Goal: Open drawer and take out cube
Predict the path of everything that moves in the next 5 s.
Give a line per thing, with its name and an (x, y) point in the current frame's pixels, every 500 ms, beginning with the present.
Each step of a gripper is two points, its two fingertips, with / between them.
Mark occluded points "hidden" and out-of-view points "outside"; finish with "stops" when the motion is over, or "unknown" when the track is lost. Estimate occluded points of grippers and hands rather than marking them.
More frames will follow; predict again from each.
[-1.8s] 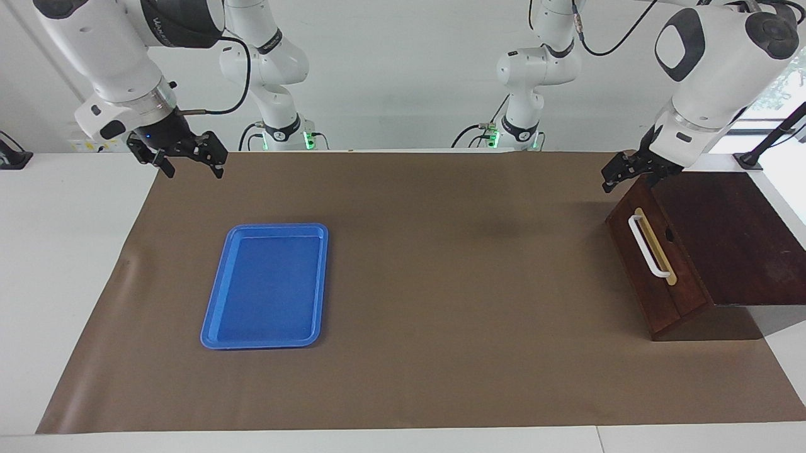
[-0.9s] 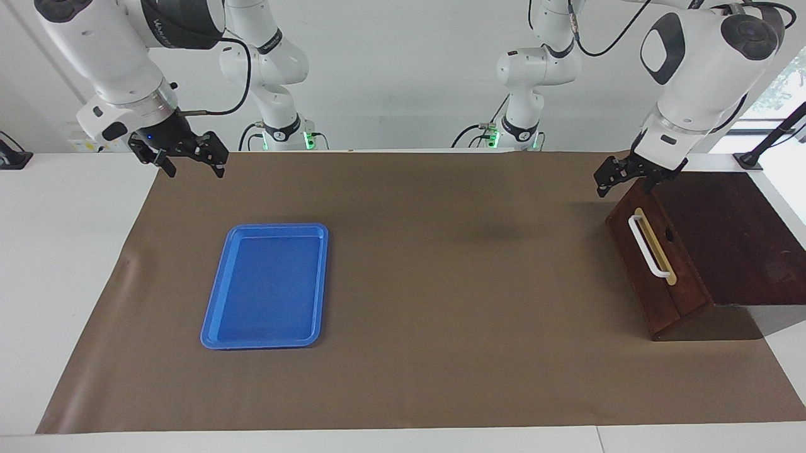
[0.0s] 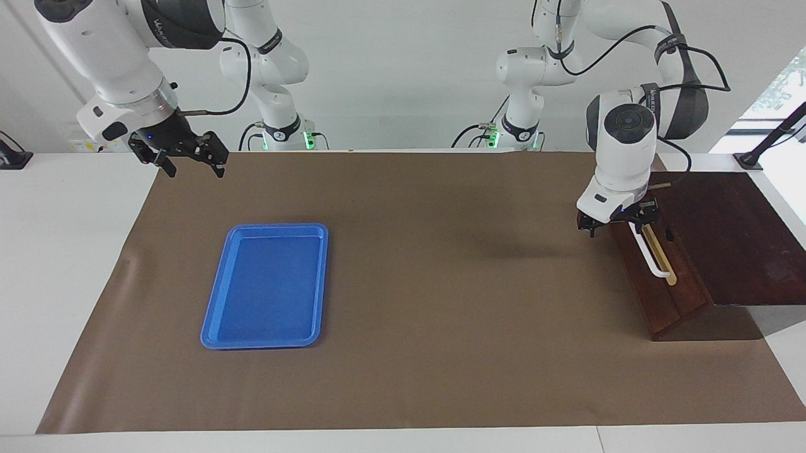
yellow cube: hidden hidden hidden hidden (666, 245) (648, 245) (632, 245) stops
wooden drawer with white handle: (694, 253) (694, 253) (694, 253) (693, 253) (680, 253) (655, 252) (638, 252) stops
robot's left gripper: (594, 234)/(636, 230) (606, 243)/(647, 239) (605, 248)/(647, 244) (604, 251)/(645, 248) (593, 257)/(633, 253) (558, 258)/(598, 257) (543, 256)/(582, 256) (552, 252)/(595, 248) (612, 252)/(642, 230) (664, 257)/(657, 223) (673, 252)/(652, 220)

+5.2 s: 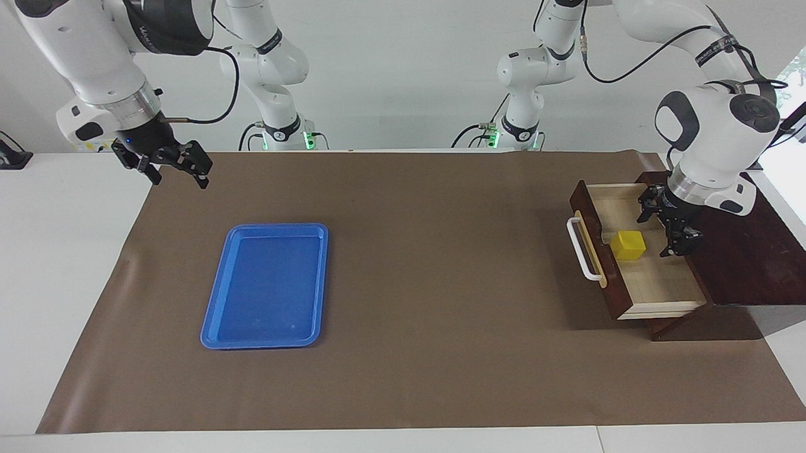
yellow cube: (628, 245) (628, 245) (628, 245) (627, 242) (641, 231) (577, 229) (521, 233) (488, 235) stops
robot's left gripper: (665, 253)/(643, 222) (651, 255)/(630, 224) (642, 256)/(622, 226) (637, 252)/(625, 235) (655, 242)/(641, 223) (587, 240)/(576, 220) (504, 239)/(495, 219) (498, 245)/(489, 226) stops
robot's right gripper: (160, 182)/(204, 186) (211, 201)/(245, 215) (255, 214)/(273, 239) (336, 225)/(343, 258) (388, 229)/(397, 265) (410, 241)/(416, 278) (430, 231)/(438, 267) (429, 232)/(439, 267) (431, 234)/(442, 268) (443, 227)/(455, 258) (448, 225)/(461, 256)

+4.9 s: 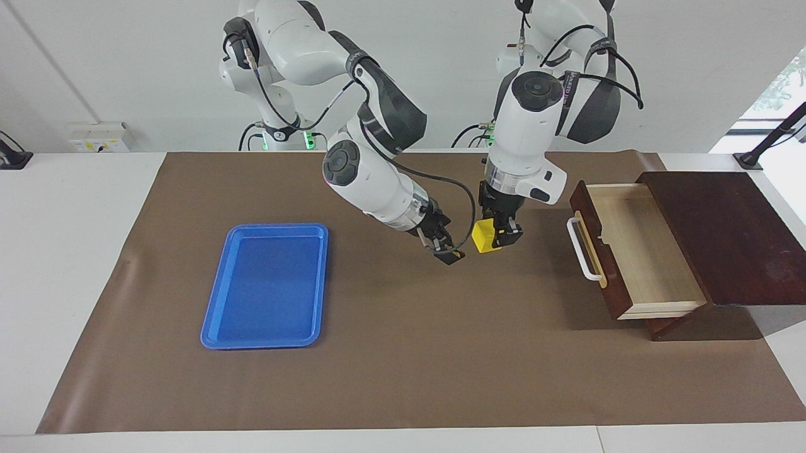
yellow cube: (486, 235) (486, 235) (484, 235) (484, 234) (485, 234) (486, 234) (486, 234) (484, 237) (472, 249) (442, 262) (366, 276)
robot's left gripper: (496, 246)/(487, 227) (496, 246)/(486, 227) (494, 245)/(485, 226) (494, 245)/(485, 226) (495, 245)/(485, 226) (496, 247)/(486, 228) (496, 246)/(487, 228) (500, 250)/(483, 218) (531, 254)/(513, 220) (580, 261)/(565, 226) (605, 263)/(591, 230)
robot's right gripper: (447, 225)/(460, 256) (453, 227)/(466, 259) (468, 231)/(480, 263) (473, 227)/(486, 258) (476, 230)/(486, 256) (478, 232)/(486, 251) (478, 232)/(486, 251) (479, 233)/(487, 252) (477, 235)/(484, 254) (437, 260)/(442, 281) (358, 272)/(360, 293)

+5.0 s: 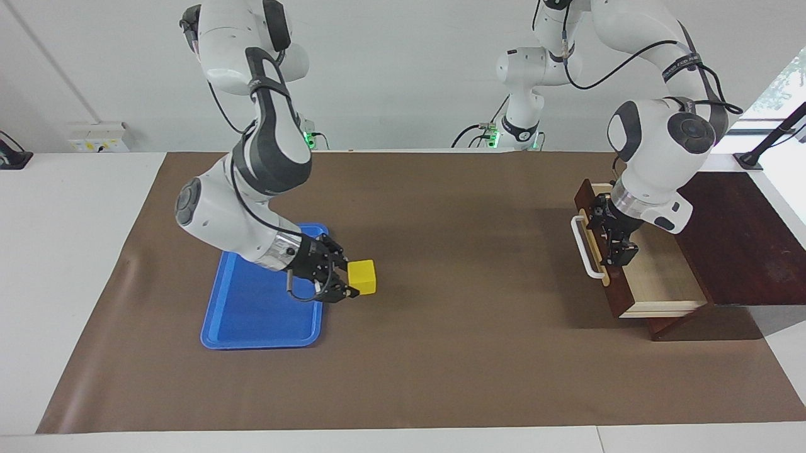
yellow cube: (361, 277) (297, 276) (279, 271) stops
wooden drawer with white handle: (639, 250) (670, 250) (690, 252) stops
robot's left gripper: (606, 263)/(592, 230) (645, 259)/(630, 227) (665, 255)/(650, 223) (669, 254)/(654, 223) (660, 234)/(655, 202) (621, 197)/(638, 172) (595, 184)/(630, 172) (594, 178)/(632, 174) stops
robot's right gripper: (353, 272)/(355, 293) (293, 270)/(290, 291) (277, 266)/(274, 285) (272, 266)/(269, 283) (272, 267)/(269, 284) (274, 264)/(271, 285) (271, 258)/(266, 286) (250, 218)/(252, 248) (227, 183)/(248, 203) (200, 161)/(241, 166) (191, 165)/(235, 164)

